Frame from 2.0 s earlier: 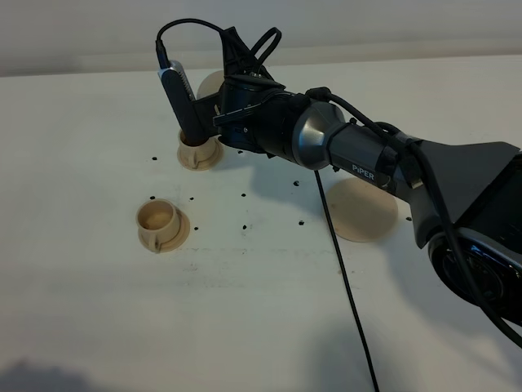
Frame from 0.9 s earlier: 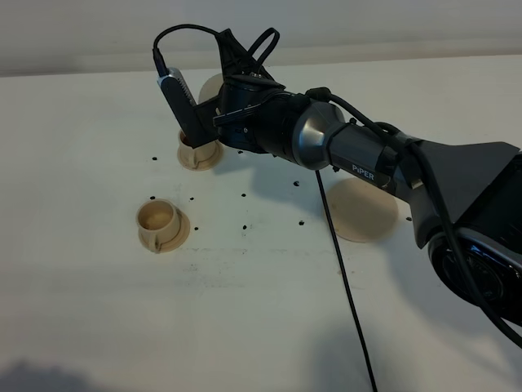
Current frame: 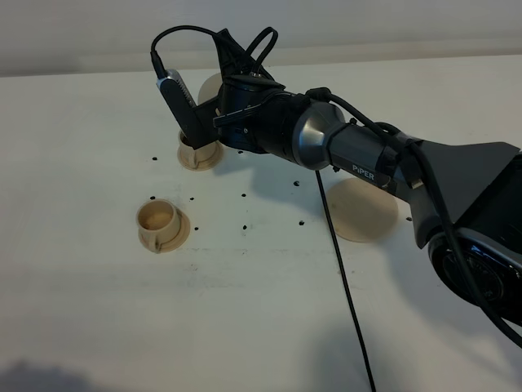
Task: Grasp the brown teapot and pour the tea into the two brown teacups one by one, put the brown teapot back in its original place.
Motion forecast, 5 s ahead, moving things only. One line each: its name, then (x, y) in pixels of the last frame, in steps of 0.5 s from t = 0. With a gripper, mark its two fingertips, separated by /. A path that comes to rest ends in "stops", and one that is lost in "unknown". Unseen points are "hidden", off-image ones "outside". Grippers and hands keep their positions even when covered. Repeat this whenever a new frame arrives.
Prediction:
brown teapot: (225, 105) (225, 103) (225, 102) (225, 100) (234, 96) (244, 94) (243, 114) (252, 132) (254, 151) (253, 152) (235, 167)
black robot gripper: (250, 114)/(251, 104) (250, 114)/(252, 103) (250, 113)/(252, 103) (250, 113)/(253, 102) (258, 112)/(263, 101) (268, 114)/(274, 105) (267, 136)/(274, 128) (275, 157)/(283, 150) (276, 176)/(285, 170) (275, 176)/(283, 170) (259, 190)/(267, 183)

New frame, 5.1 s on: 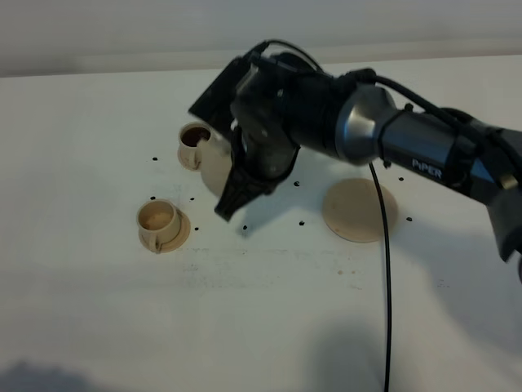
brown teapot: (232, 169) (216, 194) (205, 207) (206, 198) (205, 195) (203, 199) (204, 194) (204, 191) (203, 185) (199, 185) (197, 185)
black robot gripper: (256, 192)/(264, 185) (244, 215)/(251, 207) (236, 227)/(241, 217) (237, 215)/(239, 205) (236, 211)/(237, 200) (234, 213)/(234, 202) (233, 206)/(233, 195) (233, 201)/(232, 190) (233, 192)/(231, 182) (230, 190)/(227, 179) (228, 188)/(224, 177)

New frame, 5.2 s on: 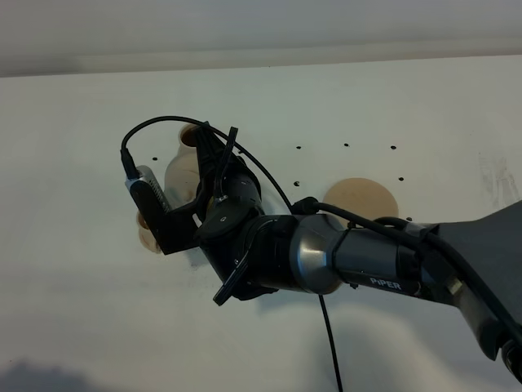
brown teapot: (196, 185) (190, 180) (188, 178) (187, 178) (187, 178) (187, 177) (184, 173) stops
black robot gripper: (227, 187)/(223, 176) (222, 179)/(217, 170) (219, 175)/(214, 166) (219, 174)/(213, 165) (219, 173)/(212, 164) (218, 172)/(212, 163) (215, 167)/(209, 158) (216, 167)/(209, 158) (216, 167)/(209, 158) stops

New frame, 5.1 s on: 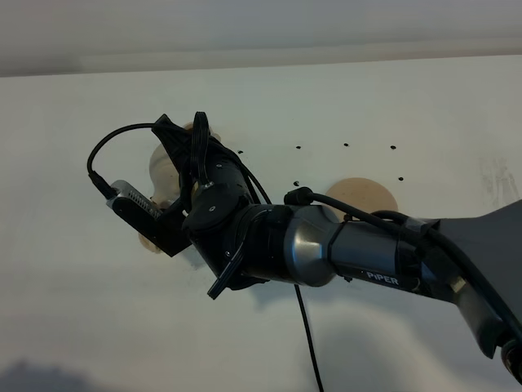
brown teapot: (182, 171) (182, 171) (182, 171) (182, 171) (182, 171) (181, 174) (194, 152) (221, 191) (210, 222) (197, 252) (186, 210)
black robot gripper: (214, 163)/(206, 154) (214, 163)/(206, 154) (214, 163)/(206, 154) (214, 163)/(206, 154) (214, 164)/(207, 156) (214, 172)/(208, 163) (226, 166)/(226, 155) (249, 215)/(256, 206) (238, 245)/(245, 237) (226, 275)/(233, 267) (217, 236)/(225, 229)

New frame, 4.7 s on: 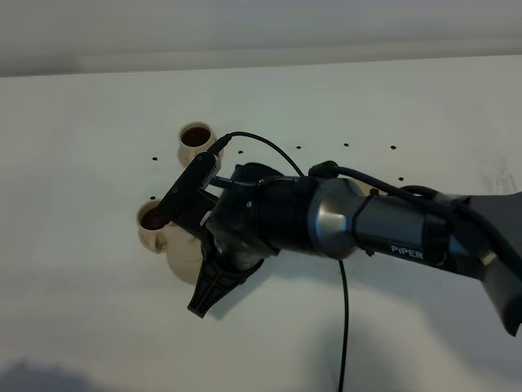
brown teapot: (197, 253) (225, 186) (304, 162) (329, 176) (355, 190) (362, 192) (362, 191) (359, 191) (357, 194) (355, 197) (355, 201)
black robot gripper: (226, 276)/(233, 269) (255, 213)/(263, 206) (329, 190)/(337, 184) (351, 204)/(359, 199) (373, 218)/(381, 214) (377, 221)/(386, 217) (374, 221)/(384, 218) (372, 222)/(382, 219) (370, 225)/(379, 221) (368, 228)/(377, 225) (366, 233)/(376, 230)

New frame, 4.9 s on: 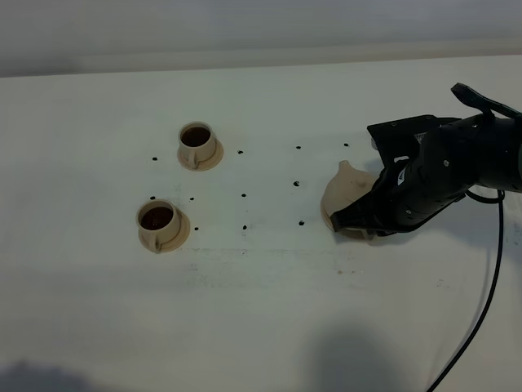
black robot gripper: (366, 233)/(376, 229) (366, 234)/(376, 230) (364, 236)/(383, 226) (384, 205)/(401, 195) (427, 174)/(440, 168) outside outside outside outside outside outside

